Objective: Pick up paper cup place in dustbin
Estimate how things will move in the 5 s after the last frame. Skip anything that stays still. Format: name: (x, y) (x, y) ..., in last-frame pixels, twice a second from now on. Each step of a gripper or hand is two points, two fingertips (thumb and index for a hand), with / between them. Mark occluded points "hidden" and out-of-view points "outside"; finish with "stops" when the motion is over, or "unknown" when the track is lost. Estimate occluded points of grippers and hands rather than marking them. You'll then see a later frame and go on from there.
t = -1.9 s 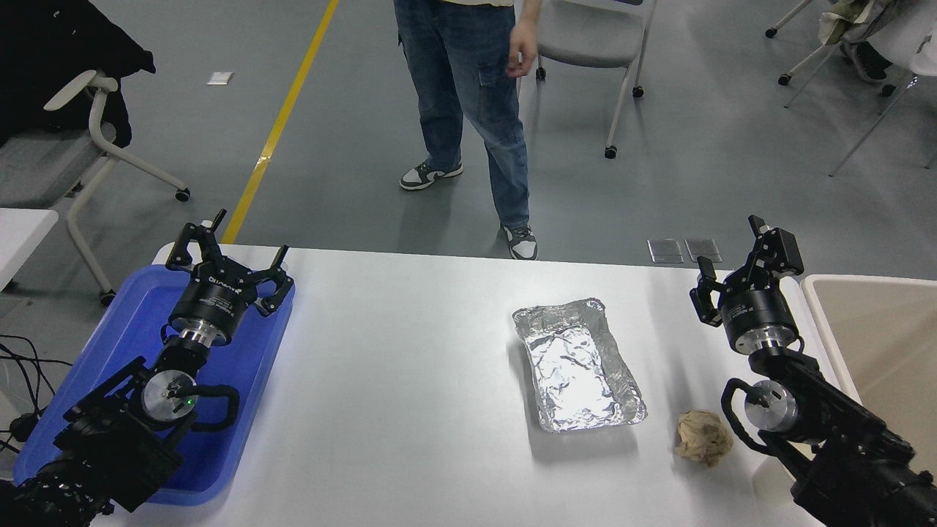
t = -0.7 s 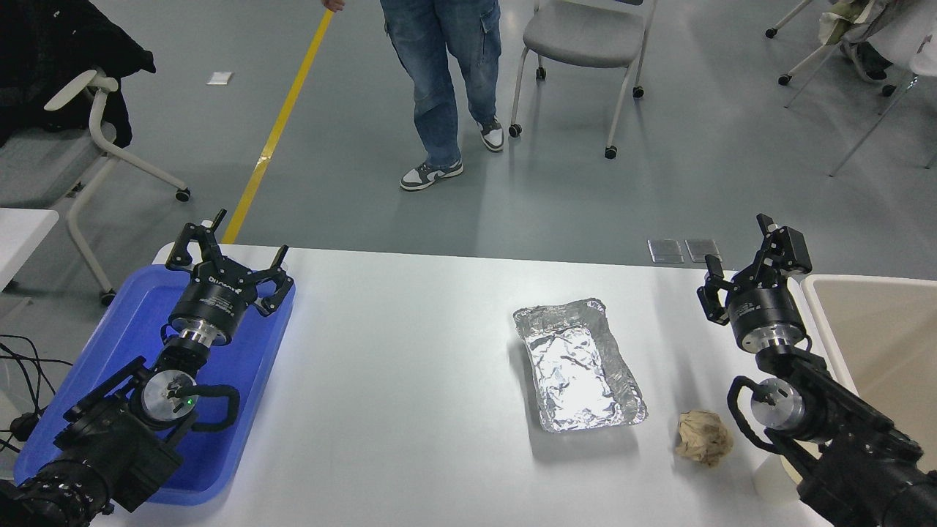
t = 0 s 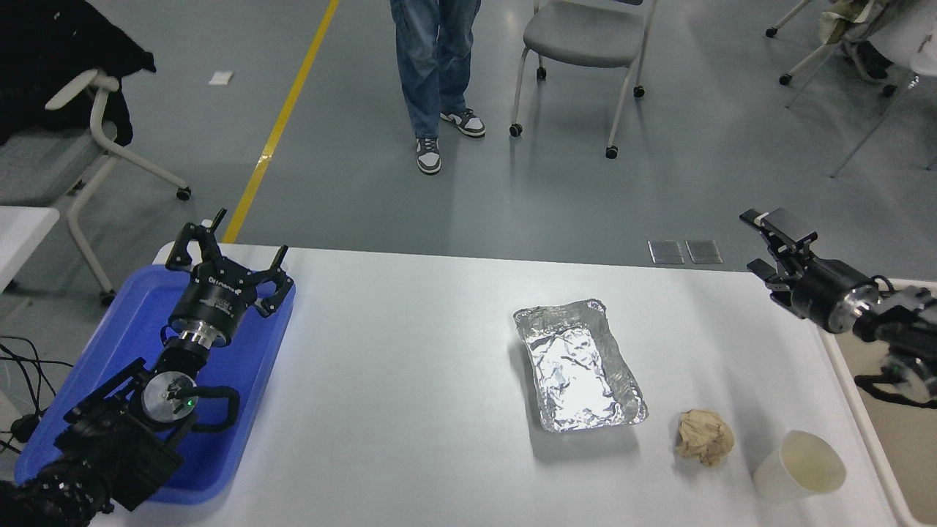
robot's right gripper: (743, 216)/(749, 262) (733, 248)/(780, 273) (732, 283)/(800, 297) (764, 284)/(842, 284) (769, 265)/(851, 262) (821, 302)/(908, 307) (854, 404)/outside (807, 417)/(878, 432) (799, 447)/(866, 453) (798, 462)/(857, 467) (825, 479)/(825, 479)

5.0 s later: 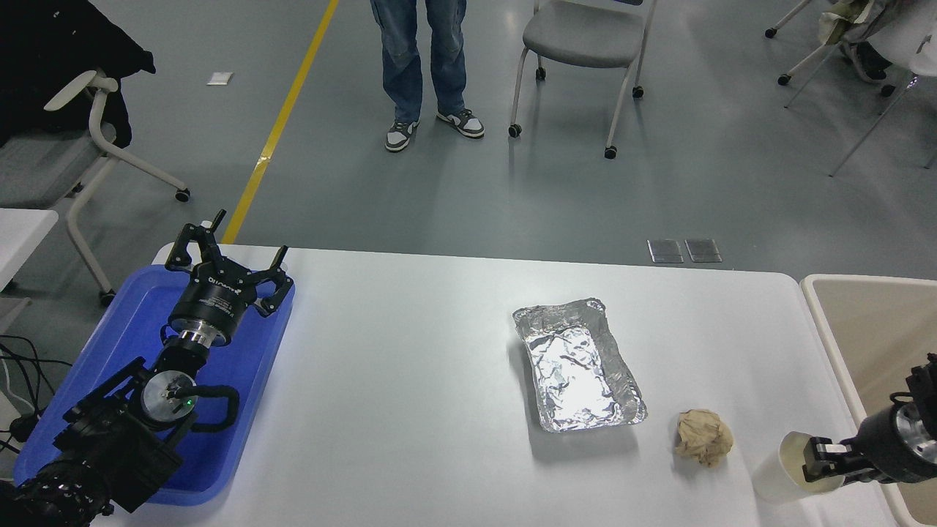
white paper cup: (796, 468) (798, 454) (807, 391) (831, 286) (865, 238) (913, 250) hidden hidden hidden hidden hidden
human hand on the left: outside outside outside outside outside (328, 12)/(324, 16) (331, 19)/(329, 28) outside (180, 41)/(173, 53) outside outside
human hand on the right: outside outside outside outside outside outside (462, 18)/(464, 27) (458, 32)/(460, 45) (427, 53)/(436, 73) (443, 59)/(456, 76) (457, 67)/(472, 82)
robot's right gripper: (825, 479)/(825, 479) (822, 478)/(822, 478) (834, 415)/(834, 415) (864, 283)/(864, 283) (903, 234)/(903, 234) outside outside outside outside outside outside

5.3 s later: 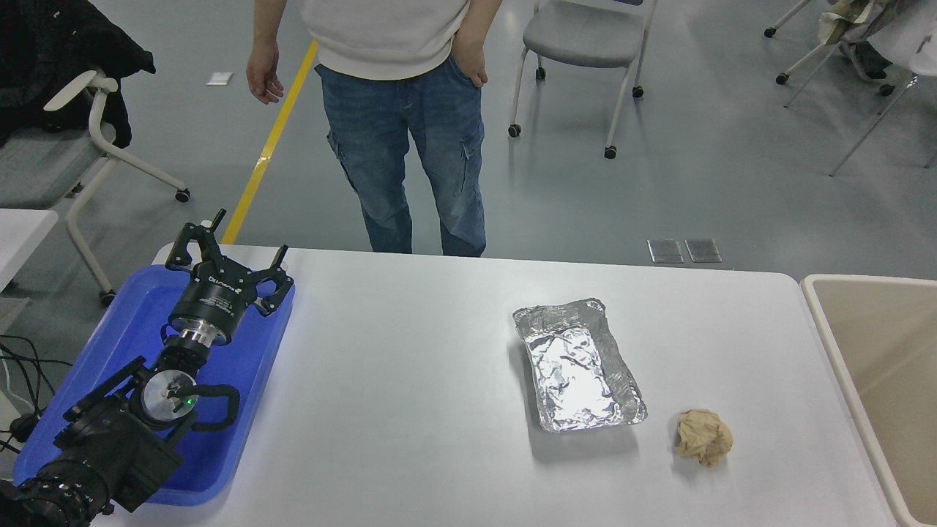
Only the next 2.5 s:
human hand on the left: (280, 91)/(272, 102) (323, 78)/(323, 87) (319, 87)/(317, 97) (303, 61)/(300, 79) outside outside
robot's right gripper: outside outside (922, 341)/outside (844, 336)/(918, 362) (759, 310)/(835, 317) (729, 249)/(809, 243)

